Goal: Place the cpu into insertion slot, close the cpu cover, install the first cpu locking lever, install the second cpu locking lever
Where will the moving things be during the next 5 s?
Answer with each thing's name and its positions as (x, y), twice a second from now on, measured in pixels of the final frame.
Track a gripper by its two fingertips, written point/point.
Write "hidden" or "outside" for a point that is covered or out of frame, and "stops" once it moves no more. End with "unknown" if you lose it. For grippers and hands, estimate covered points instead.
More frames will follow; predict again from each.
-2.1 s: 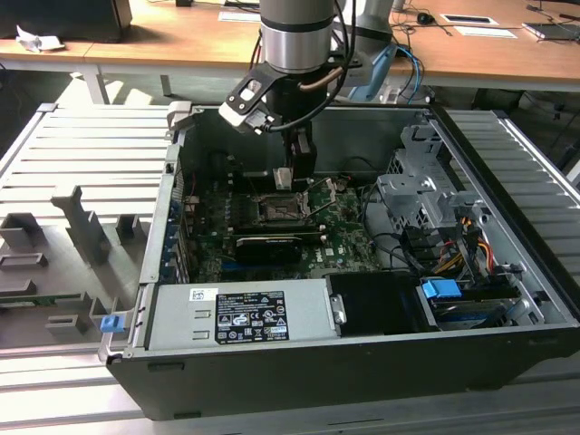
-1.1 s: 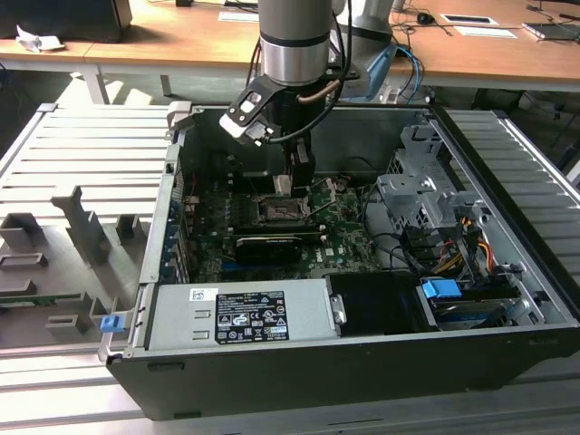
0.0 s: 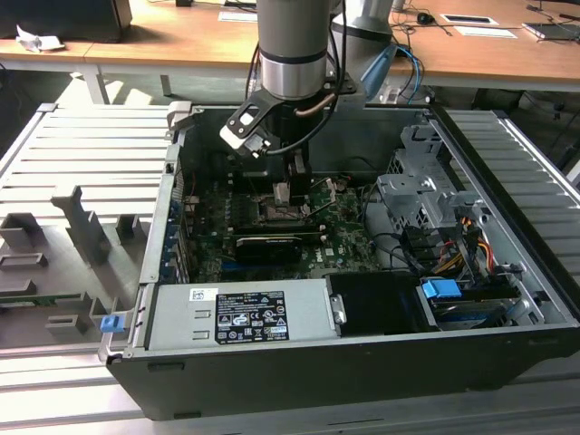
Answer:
silver square CPU: (288, 194) (288, 194) (288, 194) (288, 195) (287, 196) (287, 197) (287, 197) (287, 197) (285, 199) (282, 202) (281, 203)
gripper: (296, 207)/(292, 187) (296, 207)/(292, 187) (296, 207)/(292, 188) (295, 208)/(291, 188) (294, 210)/(291, 190) (294, 210)/(290, 191) (294, 210)/(290, 191) (294, 211)/(290, 191) (290, 212)/(287, 193) (286, 215)/(283, 196) (284, 217)/(282, 198)

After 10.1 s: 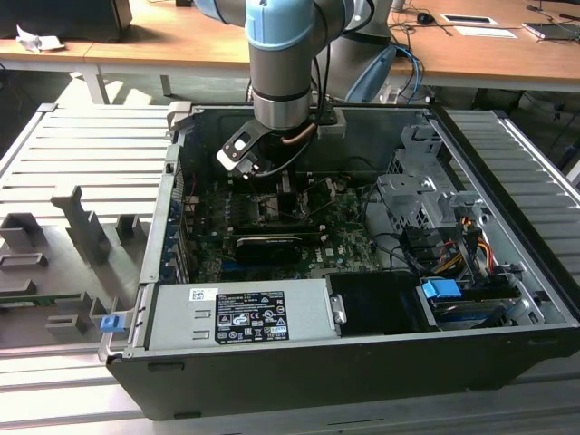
gripper: (285, 220)/(283, 202) (285, 221)/(283, 200) (286, 219)/(283, 198) (286, 217)/(283, 197) (285, 212)/(284, 203) (284, 207)/(284, 206) (285, 206)/(285, 205) (285, 205)/(285, 205) stops

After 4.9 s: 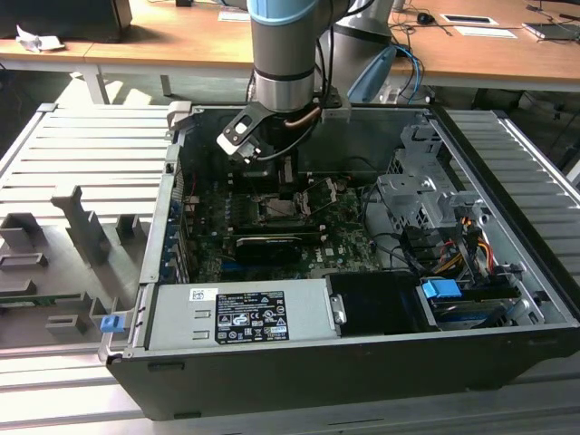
gripper: (286, 201)/(286, 201) (288, 201)/(288, 200) (288, 197)/(288, 197) (289, 194)/(289, 194) (289, 192)/(289, 192) (289, 190)/(289, 190) (289, 188)/(289, 187) (290, 185)/(289, 185) (290, 180)/(290, 180) (294, 178)/(294, 178) (299, 178)/(299, 178)

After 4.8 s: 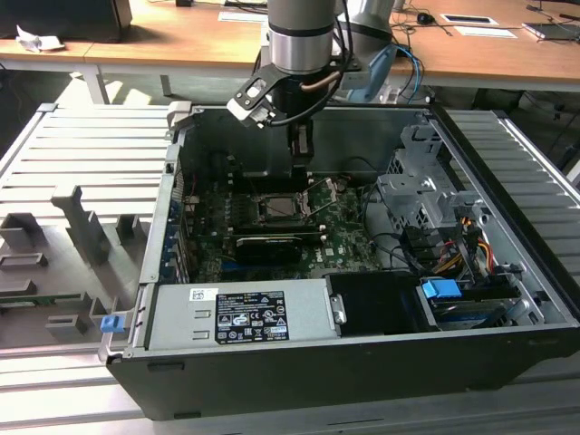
gripper: (298, 178)/(298, 178) (301, 178)/(301, 178) (304, 178)/(303, 178) (306, 178)/(306, 178) (309, 178)/(309, 178) (312, 178)/(312, 178) (315, 178)/(315, 178) (317, 178)/(317, 178) (319, 178)/(319, 178) stops

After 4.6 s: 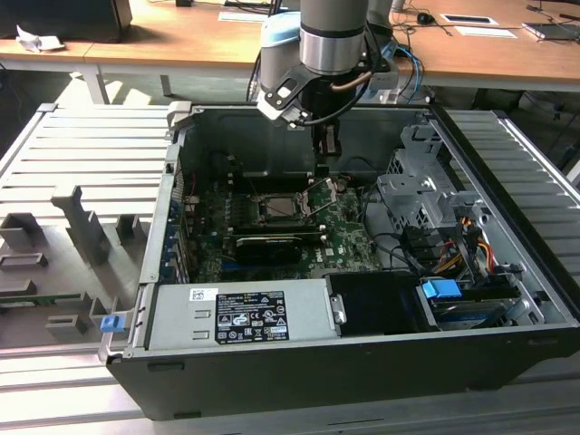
gripper: (320, 178)/(320, 177) (323, 177)/(323, 177) (326, 177)/(326, 177) (328, 177)/(328, 177) (330, 177)/(330, 177) (333, 177)/(333, 177) (335, 177)/(335, 177) (337, 177)/(337, 177) (340, 177)/(340, 177) (345, 178)/(345, 178) (346, 181)/(345, 181)

